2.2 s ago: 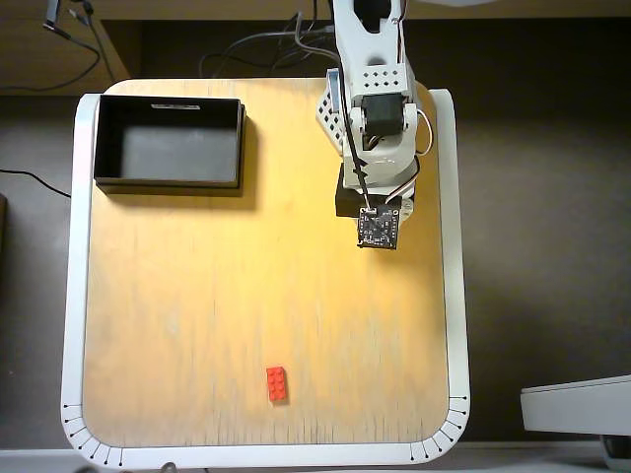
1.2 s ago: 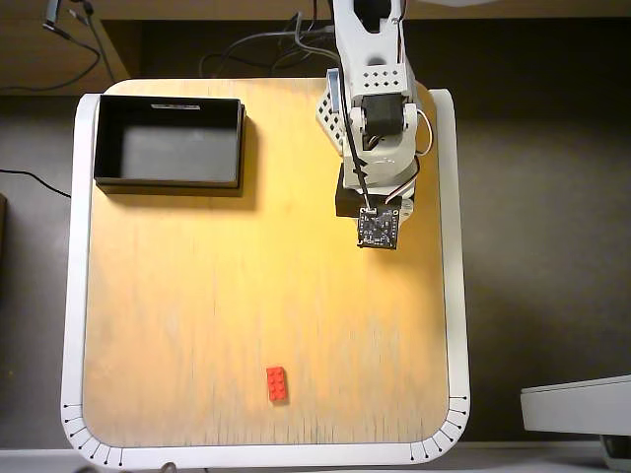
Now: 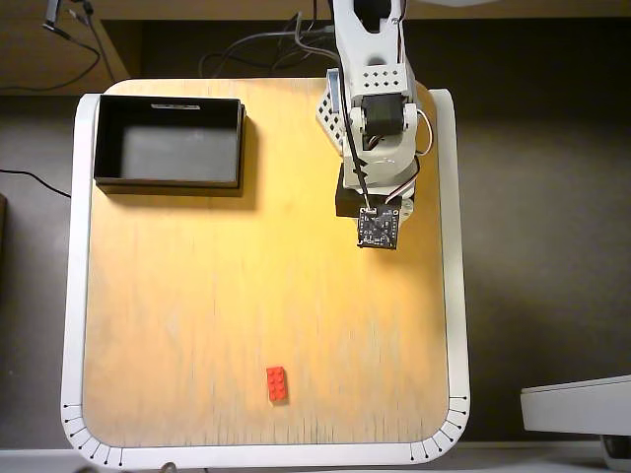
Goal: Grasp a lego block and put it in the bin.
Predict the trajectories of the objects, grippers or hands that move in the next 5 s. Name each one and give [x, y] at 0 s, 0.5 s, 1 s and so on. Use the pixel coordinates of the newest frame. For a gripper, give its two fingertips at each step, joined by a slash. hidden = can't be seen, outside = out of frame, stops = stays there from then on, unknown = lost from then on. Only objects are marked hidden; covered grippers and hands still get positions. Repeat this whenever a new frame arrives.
gripper: [432, 330]/[432, 330] [432, 330]/[432, 330] [432, 330]/[432, 330] [432, 330]/[432, 330] [431, 330]/[431, 330] [429, 331]/[429, 331] [403, 330]/[403, 330] [399, 331]/[399, 331] [372, 363]/[372, 363] [320, 410]/[320, 409] [304, 448]/[304, 446]

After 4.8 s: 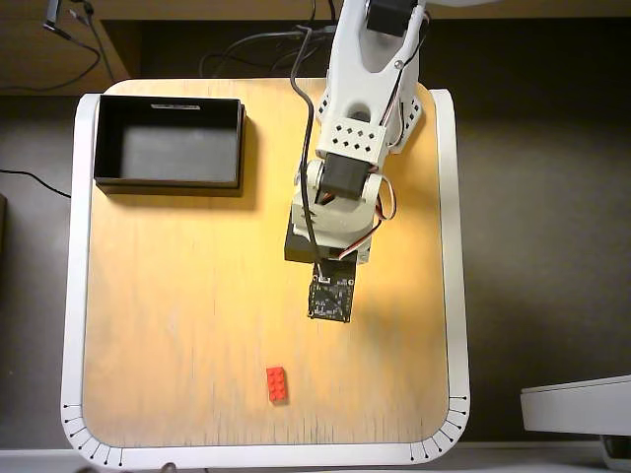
gripper: [309, 429]/[309, 428] [287, 459]/[287, 457] outside outside outside outside outside outside outside outside outside

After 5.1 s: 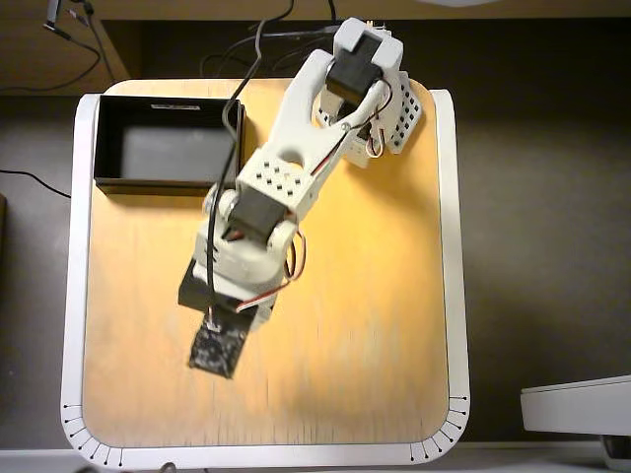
red lego block: hidden [162, 256] [119, 162] [148, 104] [144, 111] [155, 117] [135, 133] [130, 143] [134, 148] [137, 153] [137, 153]
gripper: [141, 471]/[146, 469] outside/[8, 336] outside outside outside outside outside outside outside [184, 287]/[184, 288] [388, 298]/[387, 299]

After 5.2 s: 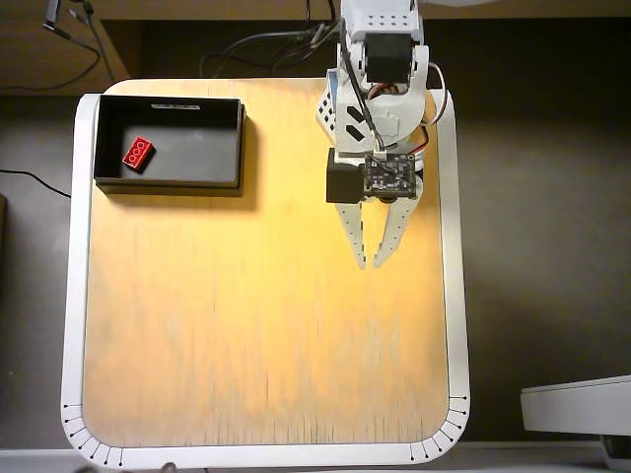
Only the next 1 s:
gripper: [410, 294]/[410, 295] [426, 285]/[426, 285] [421, 318]/[420, 318]

